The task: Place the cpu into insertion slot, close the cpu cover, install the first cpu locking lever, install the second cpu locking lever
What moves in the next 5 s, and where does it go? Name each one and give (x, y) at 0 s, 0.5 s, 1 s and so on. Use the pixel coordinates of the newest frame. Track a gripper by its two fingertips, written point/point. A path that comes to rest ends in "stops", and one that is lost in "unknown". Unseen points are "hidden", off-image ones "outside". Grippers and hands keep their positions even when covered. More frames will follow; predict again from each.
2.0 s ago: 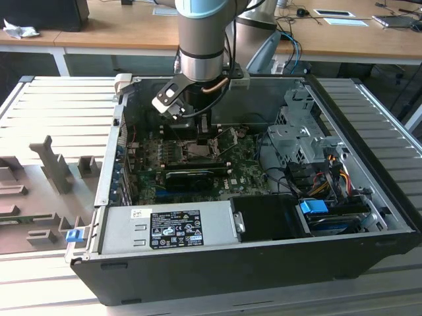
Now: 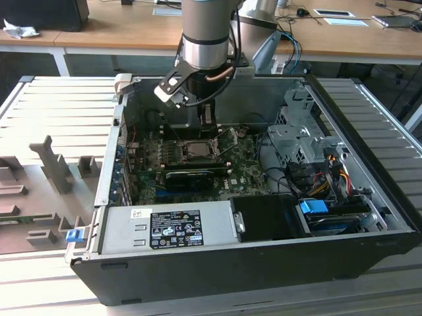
gripper: (206, 141)/(206, 141) (206, 140)/(206, 139) (207, 139)/(207, 139) (208, 138)/(208, 138) (209, 138)/(209, 138) (210, 138)/(210, 137) (214, 137)/(214, 137) (214, 134)/(214, 134) (215, 133)/(215, 133) (216, 132)/(216, 132) (219, 131)/(219, 131)

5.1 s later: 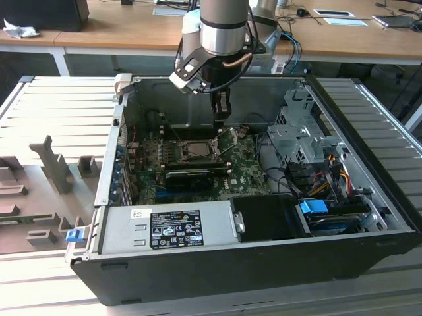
gripper: (220, 131)/(220, 131) (223, 131)/(223, 131) (225, 131)/(225, 131) (226, 131)/(226, 131) (226, 131)/(226, 131) (227, 131)/(227, 131) (230, 131)/(230, 131) (233, 131)/(233, 131) (239, 132)/(239, 132) (247, 135)/(247, 135) (247, 138)/(247, 138)

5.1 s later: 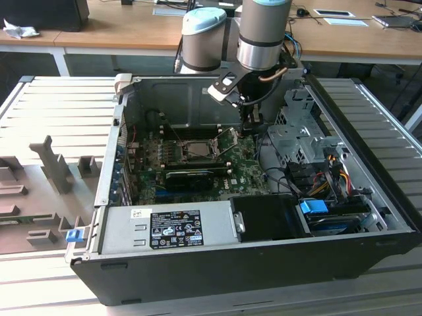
metal CPU socket cover: (225, 142) (224, 141) (223, 140) (221, 140) (220, 140) (219, 139) stops
gripper: (247, 139)/(247, 138) (241, 139)/(241, 139) (238, 139)/(238, 139) (236, 139)/(236, 139) (234, 139)/(234, 139) (232, 140)/(232, 139) (231, 140)/(231, 139) (230, 140)/(230, 140) stops

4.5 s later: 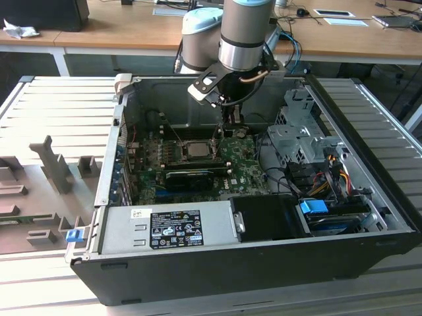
metal CPU socket cover: (217, 139) (217, 139) (216, 139) (216, 139) (215, 139) (214, 139) (213, 139) (211, 139) (209, 140) (204, 142) (202, 144)
gripper: (228, 140)/(228, 140) (227, 140)/(227, 140) (227, 140)/(227, 140) (226, 140)/(226, 140) (225, 140)/(225, 140) (223, 140)/(223, 140) (221, 140)/(221, 140) (219, 140)/(219, 140) (213, 143)/(213, 143) (204, 148)/(204, 148) (200, 149)/(200, 149)

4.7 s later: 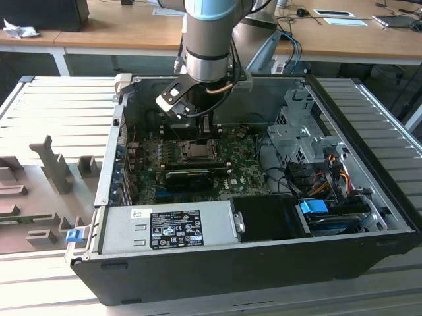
gripper: (202, 149)/(202, 148) (198, 150)/(198, 149) (196, 150)/(196, 150) (196, 151)/(195, 151) (193, 153)/(193, 153) (192, 155)/(192, 155) (192, 153)/(192, 153) (197, 152)/(197, 152) stops

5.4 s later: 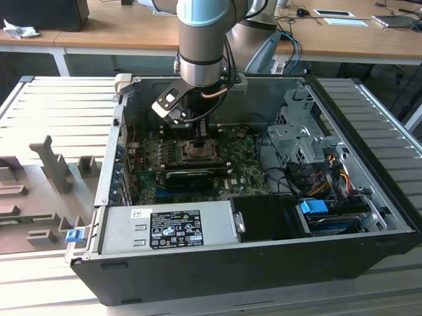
gripper: (200, 151)/(200, 151) (200, 150)/(200, 150) (200, 149)/(200, 148) (200, 147)/(200, 147) (200, 145)/(200, 145) (200, 144)/(200, 144) (200, 143)/(200, 142) (200, 141)/(200, 141) (200, 139)/(200, 139) (200, 137)/(200, 137) (200, 134)/(200, 133)

